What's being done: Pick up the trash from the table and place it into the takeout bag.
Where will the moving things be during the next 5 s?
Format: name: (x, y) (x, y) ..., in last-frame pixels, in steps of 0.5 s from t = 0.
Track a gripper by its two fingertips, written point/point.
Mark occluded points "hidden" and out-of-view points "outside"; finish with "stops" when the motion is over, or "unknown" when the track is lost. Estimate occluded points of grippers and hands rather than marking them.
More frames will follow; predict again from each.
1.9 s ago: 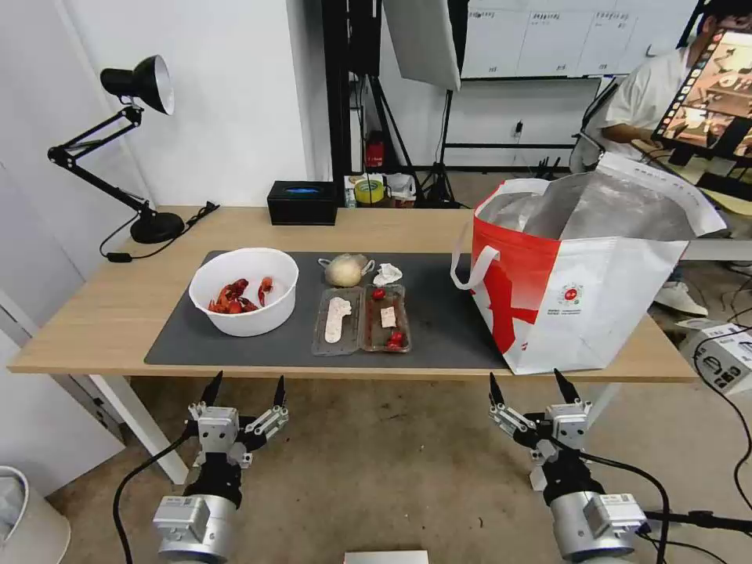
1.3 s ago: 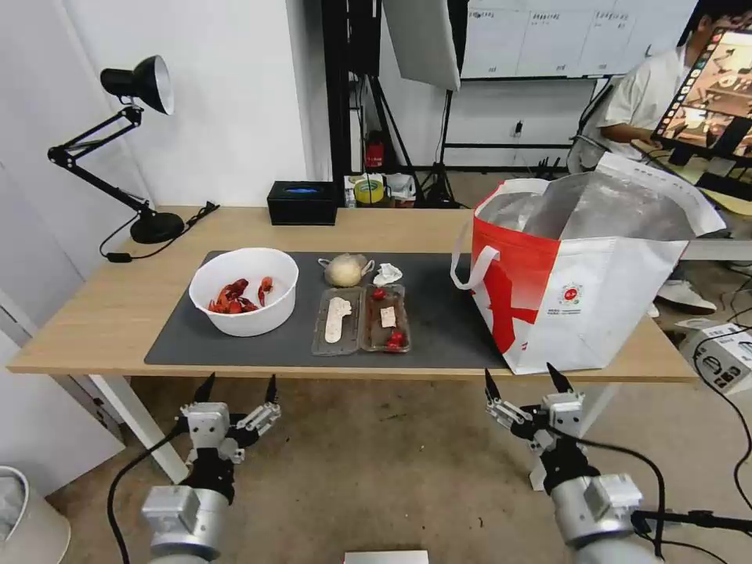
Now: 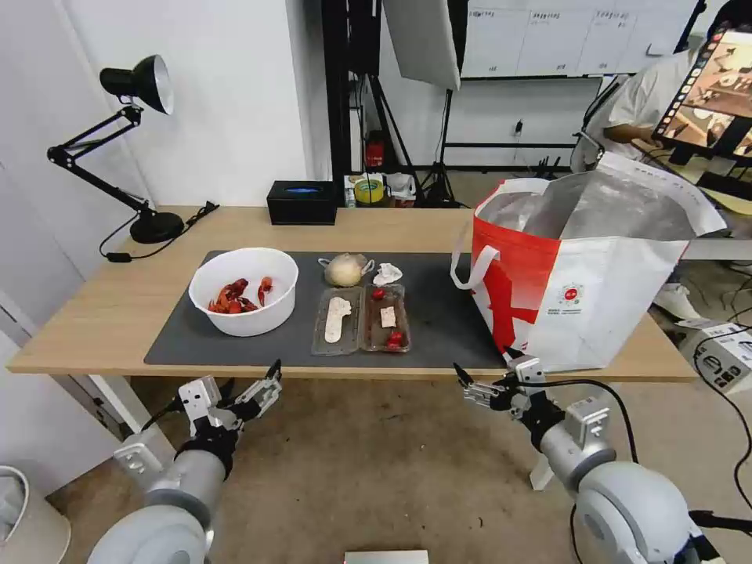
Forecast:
clear plastic clamshell box: (362, 320) (362, 320) (362, 320) (362, 320) (362, 320) (362, 320) (361, 316) (364, 311) (376, 312) (385, 314) (385, 316)
robot's left gripper: (233, 381)/(280, 360) (284, 382)/(310, 344) (317, 368)/(337, 328) (331, 361)/(353, 323) (340, 359)/(362, 322) (346, 358)/(367, 320) (339, 345)/(359, 307) (330, 328)/(349, 289) (346, 326)/(366, 288) (373, 319)/(396, 281) (362, 308)/(394, 292)
robot's right gripper: (505, 349)/(456, 367) (505, 349)/(455, 366) (505, 352)/(456, 369) (509, 353)/(459, 370) (510, 354)/(461, 369) (515, 354)/(466, 369) (512, 358)/(463, 373) (509, 360)/(461, 375) (512, 359)/(464, 374) (526, 353)/(475, 369) (533, 342)/(481, 355)

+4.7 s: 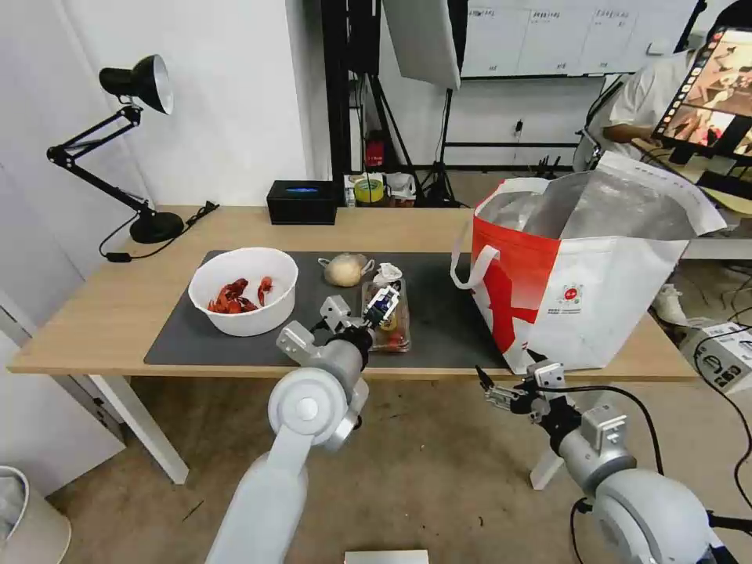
robot's left gripper: (373, 317)/(400, 283) (362, 307)/(388, 308) (370, 326)/(371, 327) (382, 322)/(382, 322) (387, 328)/(387, 328) (382, 333)/(382, 333) (380, 333)/(380, 333) (383, 333)/(383, 333) (385, 334)/(385, 334) (384, 333)/(384, 334) (352, 324)/(355, 325)
robot's right gripper: (530, 353)/(478, 369) (525, 329)/(475, 337) (477, 324)/(442, 317) (449, 310)/(418, 298) (432, 305)/(402, 288) (413, 312)/(382, 295) (401, 306)/(369, 290) (401, 313)/(369, 297) (394, 320)/(369, 307) (388, 318)/(381, 315) (382, 305)/(382, 305)

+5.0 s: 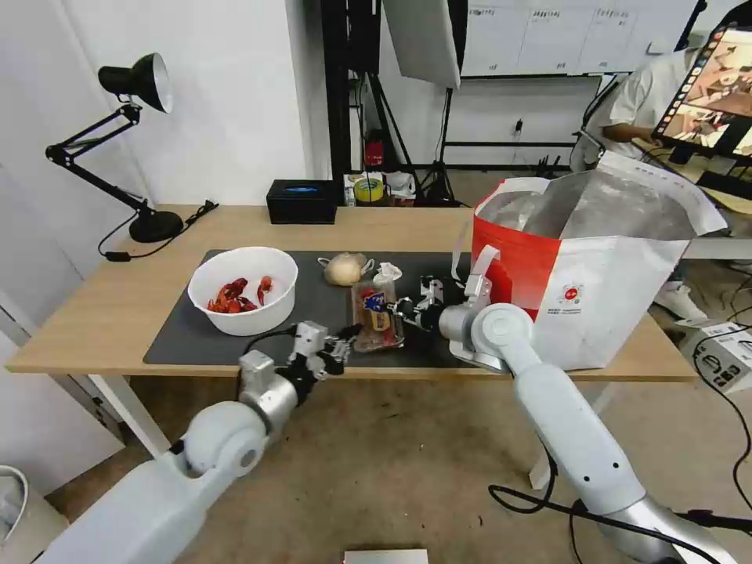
clear plastic clamshell box: (377, 316) (376, 276) (448, 165) (547, 156) (576, 184) (566, 211) hidden hidden hidden hidden hidden
robot's left gripper: (352, 324)/(355, 325) (315, 339)/(342, 347) (292, 352)/(337, 365) (292, 352)/(338, 364) (293, 352)/(340, 364) (294, 354)/(341, 367) (293, 354)/(340, 367) (288, 350)/(336, 363) (265, 341)/(314, 353) (247, 344)/(297, 357) (242, 356)/(292, 368)
robot's right gripper: (382, 305)/(382, 305) (382, 267)/(382, 267) (473, 153)/(473, 153) (585, 142)/(585, 142) (588, 178)/(588, 178) (586, 206)/(572, 198) (593, 198)/(556, 179) (569, 151)/(526, 133) (487, 214)/(441, 226) (470, 299)/(423, 323) (479, 357)/(431, 375)

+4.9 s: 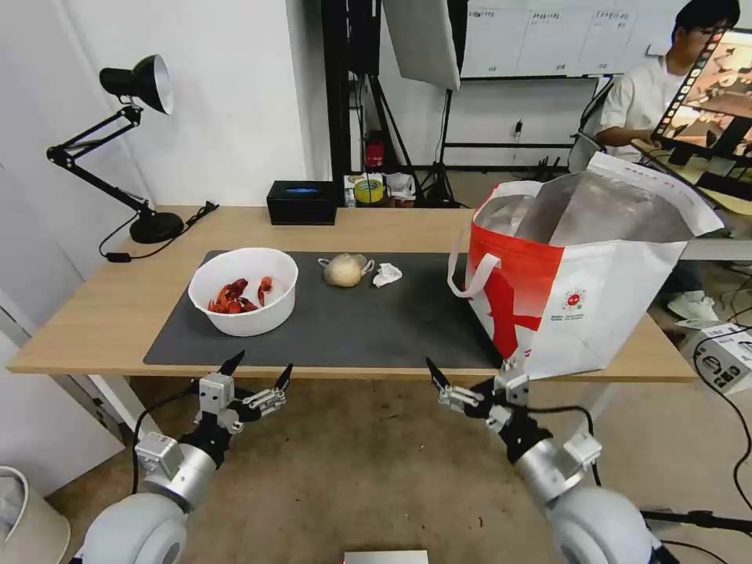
robot's left gripper: (242, 355)/(292, 367) (245, 371)/(295, 381) (244, 375)/(294, 386) (245, 378)/(295, 389) (246, 378)/(296, 388) (248, 379)/(298, 390) (246, 382)/(295, 394) (244, 388)/(294, 399) (248, 393)/(297, 403) stops
robot's right gripper: (478, 347)/(429, 366) (487, 372)/(438, 388) (490, 367)/(440, 384) (487, 372)/(437, 388) (479, 378)/(430, 394) (480, 387)/(431, 403) (428, 346)/(381, 361) (414, 299)/(367, 310) (416, 262)/(372, 267) (411, 263)/(370, 267) (410, 262)/(370, 268)

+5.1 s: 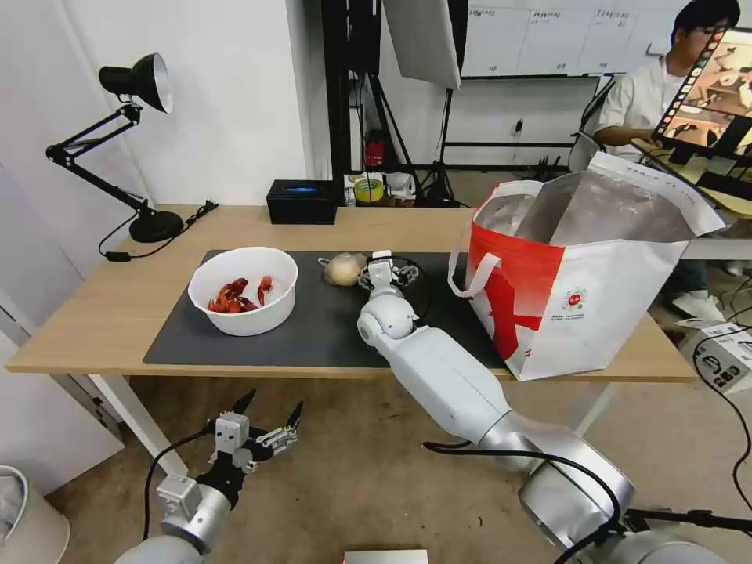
crumpled white tissue: hidden hidden hidden hidden (390, 254) (424, 224) (530, 155) hidden hidden hidden hidden
robot's right gripper: (409, 263)/(370, 270) (409, 268)/(371, 274) (404, 271)/(380, 274) (392, 270)/(389, 271) (396, 254)/(396, 254) (419, 222)/(418, 222) (534, 157)/(533, 157) (556, 190)/(554, 190) (576, 189)/(538, 189) (573, 188)/(509, 189) (477, 223)/(422, 243)

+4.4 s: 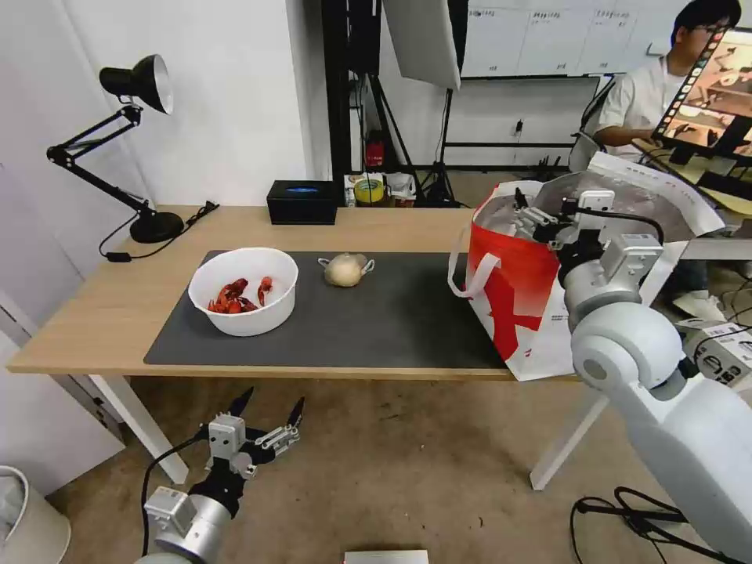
robot's left gripper: (250, 391)/(303, 400) (248, 387)/(301, 396) (250, 387)/(302, 396) (250, 389)/(302, 398) (250, 392)/(302, 402) (246, 391)/(298, 401) (237, 388)/(289, 398) (235, 393)/(286, 402) (234, 395)/(286, 404) stops
robot's right gripper: (581, 191)/(518, 191) (487, 210)/(430, 227) (468, 300)/(415, 322) (488, 374)/(434, 384) (490, 386)/(437, 395) (470, 373)/(418, 382) (408, 309)/(359, 323) (386, 255)/(341, 263) (374, 247)/(333, 254) (364, 253)/(325, 261) (359, 257)/(321, 267)

